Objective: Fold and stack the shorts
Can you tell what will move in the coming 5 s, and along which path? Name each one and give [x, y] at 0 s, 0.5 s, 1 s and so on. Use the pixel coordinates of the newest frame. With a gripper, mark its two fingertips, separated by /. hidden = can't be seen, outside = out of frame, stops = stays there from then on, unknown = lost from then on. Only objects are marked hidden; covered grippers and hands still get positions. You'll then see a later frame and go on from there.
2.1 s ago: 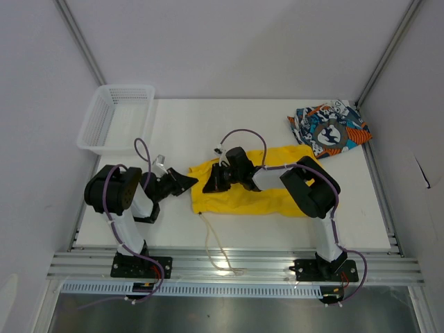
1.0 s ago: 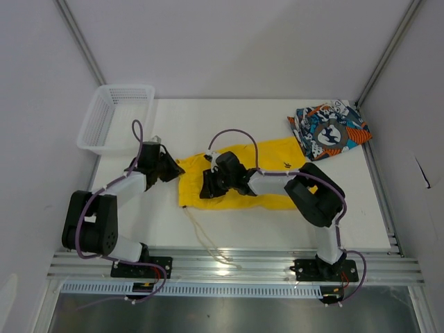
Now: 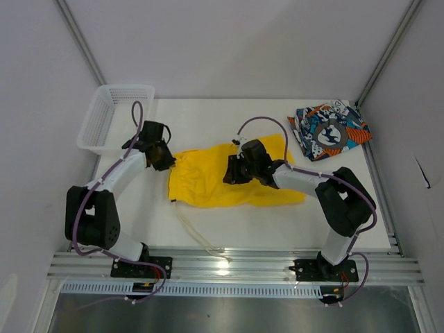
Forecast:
yellow shorts: [236, 174] [227, 176] [220, 180] [216, 178] [217, 177] [218, 176] [217, 175] stops
robot's left gripper: [171, 167]/[173, 165] [165, 154]/[168, 153] [162, 151]/[165, 150] [160, 144]/[163, 143] [160, 145]/[163, 144] [159, 145]/[163, 144] [156, 145]/[159, 144] stops
robot's right gripper: [224, 181]/[229, 180] [229, 194]/[230, 194] [228, 198]/[237, 196] [265, 210]/[278, 211] [260, 216]/[271, 218] [265, 214]/[265, 214] [276, 213]/[276, 213] [281, 213]/[281, 213] [274, 187]/[282, 189] [261, 156]/[266, 157] [257, 153]/[261, 153]

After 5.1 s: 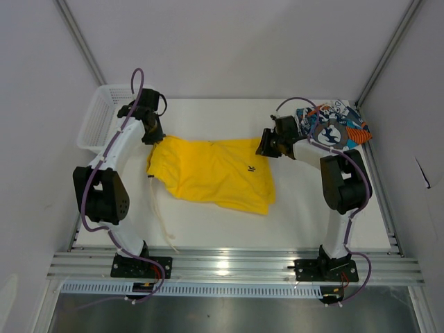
yellow shorts: [216, 172] [216, 172] [216, 172] [216, 170] [217, 165] [219, 159] [219, 159] [218, 165] [218, 171] [217, 177] [218, 178]
robot's left gripper: [154, 143]/[157, 142] [154, 143]/[157, 142] [154, 143]/[157, 142] [154, 143]/[157, 142] [154, 143]/[157, 142] [155, 144]/[158, 143] [155, 144]/[158, 143] [156, 144]/[158, 143] [169, 144]/[171, 144] [165, 141]/[168, 141] [167, 141]/[170, 141]
robot's right gripper: [257, 153]/[262, 153] [258, 151]/[262, 152] [260, 150]/[265, 151] [258, 153]/[258, 153] [265, 136]/[265, 136] [258, 124]/[265, 127] [263, 142]/[272, 145] [261, 175]/[261, 175] [264, 180]/[270, 181] [225, 157]/[225, 157] [206, 156]/[206, 156]

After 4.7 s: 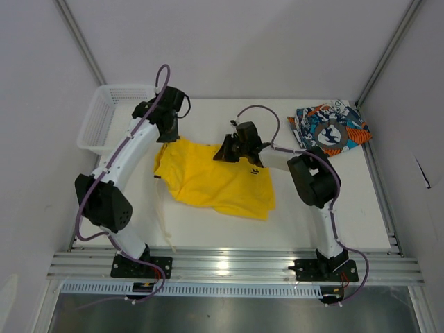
yellow shorts: [217, 178] [218, 178] [224, 177] [227, 176] [231, 176] [233, 176] [219, 182] [206, 188] stops
robot's left gripper: [165, 141]/[168, 141] [169, 139]/[172, 139] [190, 142]/[193, 143] [198, 135]/[201, 135] [196, 137]/[199, 137] [194, 136]/[197, 136] [187, 137]/[190, 137] [174, 150]/[178, 150] stops
robot's right gripper: [214, 159]/[214, 159] [206, 156]/[206, 156] [201, 158]/[201, 158] [209, 158]/[209, 158] [243, 149]/[244, 150] [243, 178]/[244, 178] [221, 192]/[221, 192] [200, 195]/[202, 196] [210, 175]/[216, 176] [246, 184]/[256, 185] [243, 188]/[251, 190]

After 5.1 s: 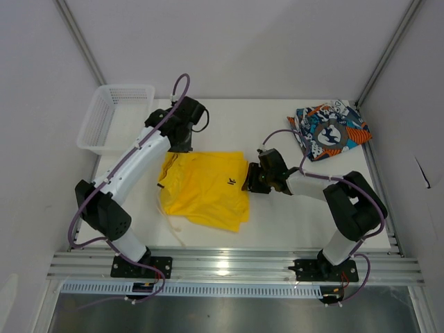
robot's left gripper: [176, 150]/[179, 150] [186, 149]/[190, 149] [199, 153]/[203, 153] [212, 157]/[215, 157] [223, 162]/[231, 162] [215, 159]/[240, 157] [205, 177]/[229, 175] [216, 173]/[239, 173] [218, 178]/[236, 179] [223, 181]/[232, 183] [222, 182]/[222, 182]
robot's right gripper: [243, 188]/[251, 190] [244, 192]/[244, 192] [242, 191]/[242, 191] [242, 191]/[242, 191] [242, 191]/[242, 191] [245, 190]/[246, 191] [252, 179]/[262, 182] [246, 179]/[254, 182] [243, 174]/[245, 174] [242, 173]/[242, 173] [241, 173]/[241, 173]

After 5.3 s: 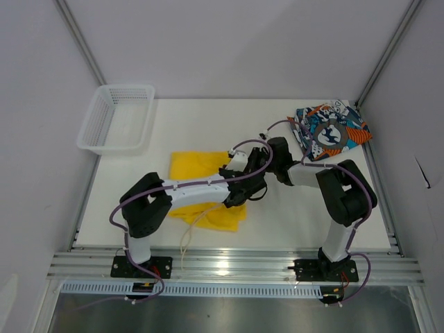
robot's left gripper: [218, 182]/[218, 182] [214, 186]/[214, 186] [226, 189]/[226, 189] [219, 187]/[234, 193] [206, 173]/[224, 175] [191, 168]/[206, 166] [196, 167]/[208, 165] [192, 148]/[205, 145] [197, 155]/[205, 153] [202, 158]/[209, 157] [206, 160]/[212, 159]
robot's right gripper: [238, 170]/[238, 170] [230, 165]/[230, 165] [225, 166]/[225, 166] [226, 162]/[228, 163] [229, 159]/[235, 165] [227, 164]/[233, 170] [222, 172]/[228, 174] [225, 172]/[226, 172] [225, 172]/[225, 172] [223, 173]/[229, 171] [224, 172]/[225, 171]

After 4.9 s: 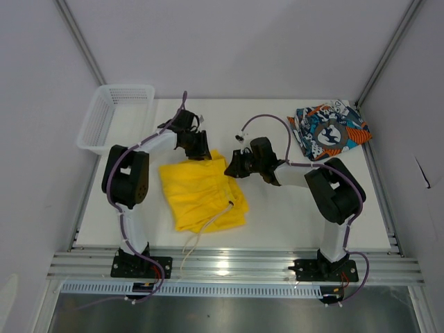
yellow shorts: [202, 192] [200, 194] [198, 194] [196, 195] [194, 196] stops
robot's left gripper: [205, 160]/[211, 159] [206, 163]/[212, 162] [207, 162]/[213, 161] [208, 161]/[214, 160] [208, 161]/[213, 161] [197, 150]/[212, 147] [195, 160]/[209, 158] [202, 169]/[202, 169] [204, 169]/[204, 169] [206, 167]/[206, 167] [201, 160]/[216, 157]
robot's right gripper: [225, 173]/[226, 172] [221, 171]/[221, 171] [219, 170]/[222, 169] [214, 169]/[215, 169] [209, 171]/[210, 171] [216, 177]/[217, 176] [217, 177]/[219, 176] [217, 176]/[219, 175] [213, 174]/[214, 173] [208, 175]/[209, 174] [214, 170]/[225, 165]

